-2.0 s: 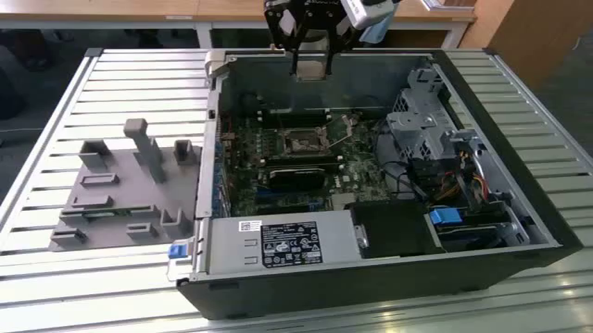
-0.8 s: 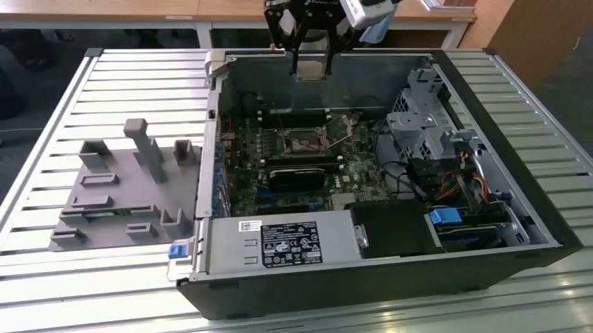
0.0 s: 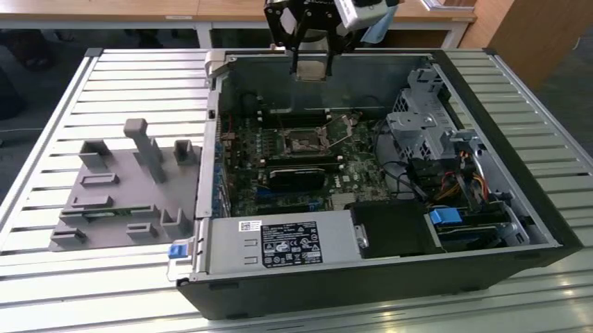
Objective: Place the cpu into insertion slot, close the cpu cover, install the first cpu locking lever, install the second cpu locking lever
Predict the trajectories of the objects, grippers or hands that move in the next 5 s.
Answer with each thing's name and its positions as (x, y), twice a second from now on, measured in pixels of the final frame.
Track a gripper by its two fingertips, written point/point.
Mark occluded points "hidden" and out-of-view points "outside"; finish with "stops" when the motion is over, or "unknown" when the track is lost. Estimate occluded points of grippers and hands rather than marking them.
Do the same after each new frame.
gripper: (325, 74)/(297, 71) (326, 74)/(298, 70) (327, 75)/(299, 70) (328, 76)/(301, 69) (328, 77)/(302, 69) (329, 79)/(303, 69) (329, 80)/(305, 69) (329, 81)/(306, 69) (329, 82)/(308, 69) stops

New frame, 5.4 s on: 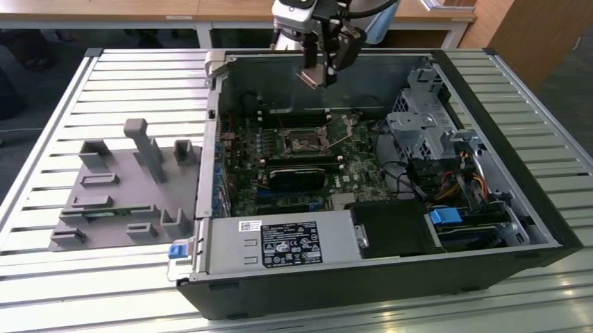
silver CPU chip: (315, 76) (315, 77) (315, 79) (315, 83) (315, 88) (314, 92) (314, 95) (314, 98) (314, 101) (314, 103) (313, 106)
gripper: (329, 86)/(312, 70) (328, 87)/(312, 72) (328, 90)/(312, 75) (327, 95)/(312, 79) (326, 99)/(313, 82) (325, 103)/(315, 85) (323, 106)/(316, 89) (322, 109)/(316, 91) (322, 112)/(316, 94) (321, 115)/(315, 97) (320, 118)/(316, 100)

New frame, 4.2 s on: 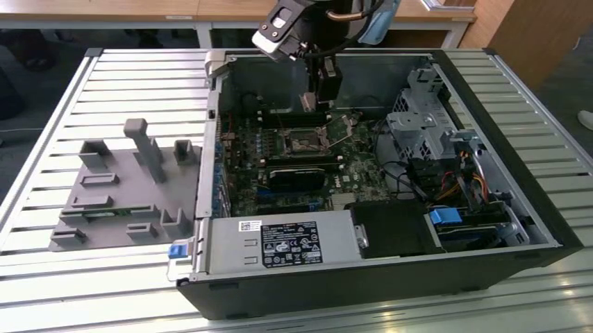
silver CPU chip: (314, 102) (314, 105) (313, 107) (313, 108) (313, 109) (313, 110) (313, 112) (312, 114) (311, 116) stops
gripper: (321, 113)/(316, 95) (321, 116)/(315, 99) (320, 118)/(316, 101) (319, 119)/(316, 102) (319, 120)/(316, 103) (319, 122)/(315, 104) (318, 124)/(315, 106) (317, 126)/(314, 109) (316, 128)/(313, 111) (316, 131)/(313, 114) (315, 134)/(312, 117)

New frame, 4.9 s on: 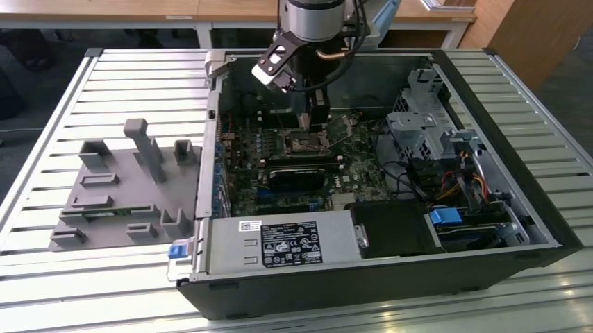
silver CPU chip: (310, 120) (310, 122) (309, 124) (308, 127) (307, 129) (306, 132) (306, 134) stops
gripper: (315, 134)/(312, 117) (314, 136)/(311, 119) (313, 137)/(310, 120) (310, 139)/(308, 123) (309, 142)/(306, 125) (308, 144)/(306, 127) (308, 145)/(305, 129) stops

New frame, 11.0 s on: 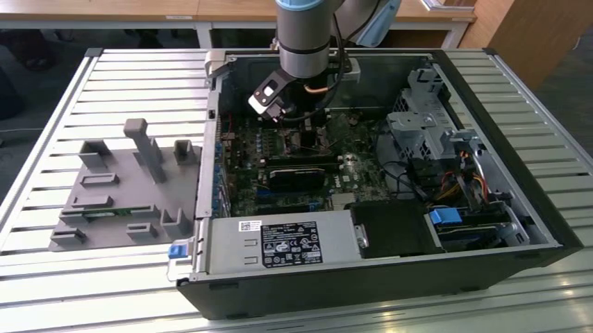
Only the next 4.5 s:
gripper: (306, 152)/(304, 134) (306, 151)/(304, 133) (307, 150)/(304, 131) (307, 149)/(304, 130) (306, 147)/(304, 131) (306, 144)/(305, 135) (305, 140)/(305, 139) stops

